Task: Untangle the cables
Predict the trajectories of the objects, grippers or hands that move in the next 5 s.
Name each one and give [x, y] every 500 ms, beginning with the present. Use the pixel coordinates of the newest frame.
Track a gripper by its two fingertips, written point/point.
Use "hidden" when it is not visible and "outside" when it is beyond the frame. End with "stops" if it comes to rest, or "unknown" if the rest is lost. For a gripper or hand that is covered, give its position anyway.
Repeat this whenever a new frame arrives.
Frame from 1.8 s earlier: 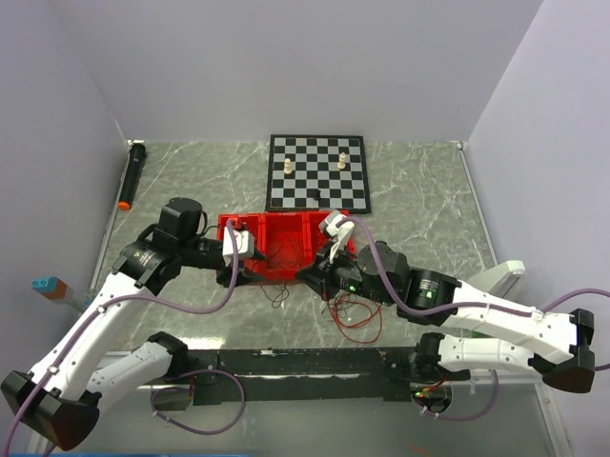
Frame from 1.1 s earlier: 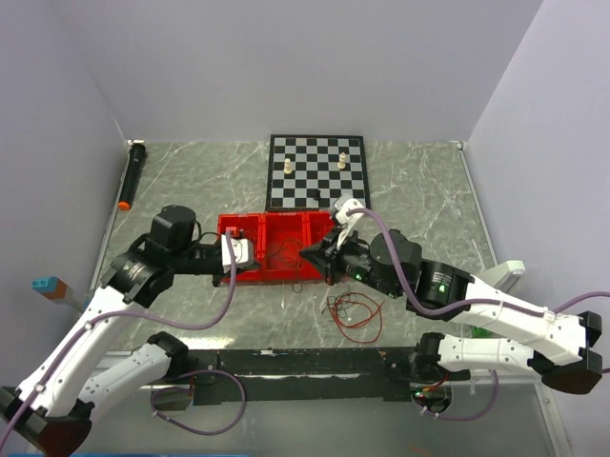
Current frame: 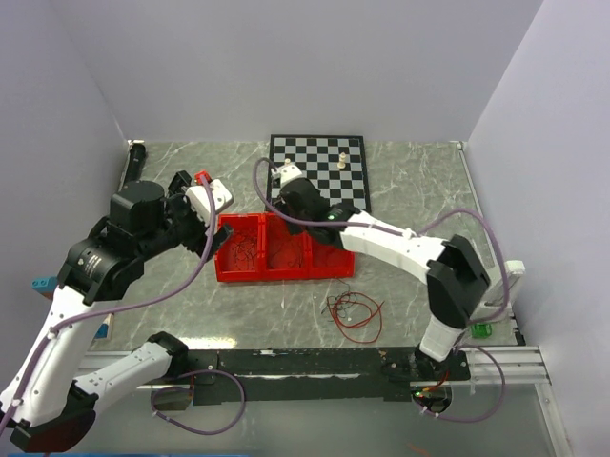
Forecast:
red cable: [356, 317] [356, 317] [356, 317] [355, 318] [350, 318] [344, 319] [345, 320] [324, 322] [304, 323] [292, 322] [288, 322]
thin black cable: [340, 307] [340, 307] [340, 307] [338, 307] [331, 307] [323, 307] [326, 308] [302, 310] [282, 311] [272, 312] [268, 313]
robot's left gripper: [204, 199]/[230, 232] [199, 198]/[226, 230] [201, 204]/[227, 237] [213, 218]/[232, 253] [215, 221]/[233, 256] [219, 230]/[235, 265] [227, 232]/[242, 266] [221, 227]/[237, 262] [216, 229]/[233, 264] [237, 265]/[240, 300] [263, 285]/[253, 316]
robot's right gripper: [290, 219]/[290, 219] [281, 232]/[292, 227] [301, 234]/[321, 229] [341, 300]/[366, 298] [307, 312]/[319, 308] [269, 311]/[282, 302] [325, 298]/[345, 294] [311, 302]/[325, 298] [265, 306]/[271, 302] [302, 312]/[320, 304] [312, 322]/[325, 317]

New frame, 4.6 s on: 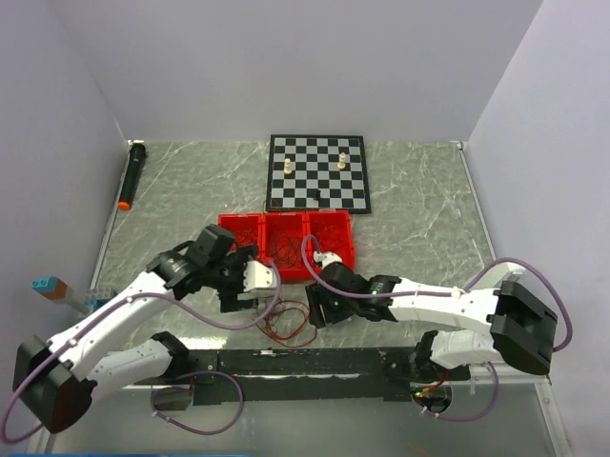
red cable: [288, 322] [288, 322] [290, 322] [290, 318] [289, 311] [284, 305] [274, 304] [266, 306] [260, 309] [265, 308] [277, 305]
thin black cable: [269, 312] [267, 313] [268, 313] [271, 308] [275, 299] [270, 289] [256, 281] [253, 282] [251, 282] [250, 259] [248, 215]
robot's left gripper: [251, 269]/[250, 304] [268, 286]/[258, 312] [270, 297]/[262, 312] [267, 308]/[264, 311] [264, 303]/[264, 303] [269, 254]/[269, 254] [259, 252]/[259, 252] [252, 266]/[252, 266] [251, 268]/[251, 268] [249, 246]/[249, 246] [233, 194]/[233, 194]
robot's right gripper: [310, 320]/[328, 313] [312, 320]/[322, 316] [316, 322]/[322, 320] [316, 322]/[321, 320] [318, 321]/[319, 321] [317, 322]/[318, 321] [312, 315]/[325, 309] [288, 299]/[300, 281] [261, 294]/[269, 272] [262, 284]/[263, 282] [281, 291]/[281, 291]

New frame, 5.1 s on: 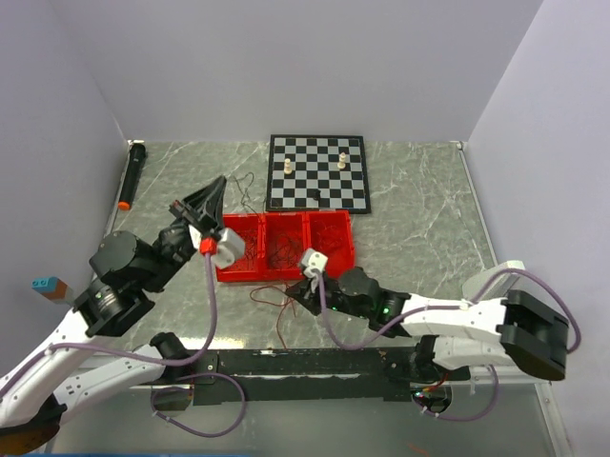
red cable: [279, 305] [296, 305] [307, 289] [315, 265] [323, 231] [329, 210] [330, 236] [330, 239] stops
thin black cable: [248, 208] [217, 141] [219, 165] [245, 243] [244, 247] stops
robot's left gripper: [228, 178]/[228, 178] [195, 121]/[195, 121] [226, 155]/[226, 155] [237, 202]/[237, 202] [246, 213]/[246, 213] [239, 225]/[246, 232] [221, 186]/[246, 212] [200, 182]/[230, 207] [196, 182]/[227, 205] [186, 180]/[219, 202] [185, 183]/[218, 204]
robot's right gripper: [285, 291]/[285, 291] [306, 307]/[306, 307] [311, 294]/[311, 294] [319, 250]/[319, 250] [332, 207]/[332, 207] [332, 188]/[332, 188] [330, 195]/[330, 195] [336, 220]/[336, 220] [338, 230]/[338, 230] [308, 217]/[308, 217] [312, 229]/[312, 229]

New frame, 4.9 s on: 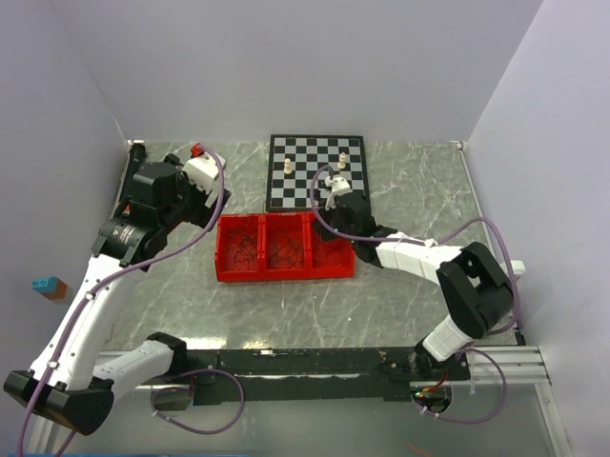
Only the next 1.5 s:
robot's left gripper: [185, 183]/[218, 204] [184, 182]/[217, 204] [185, 184]/[218, 205] [172, 186]/[205, 194]
robot's right gripper: [313, 225]/[313, 225] [308, 238]/[319, 236] [306, 232]/[321, 228] [321, 209]/[348, 206]

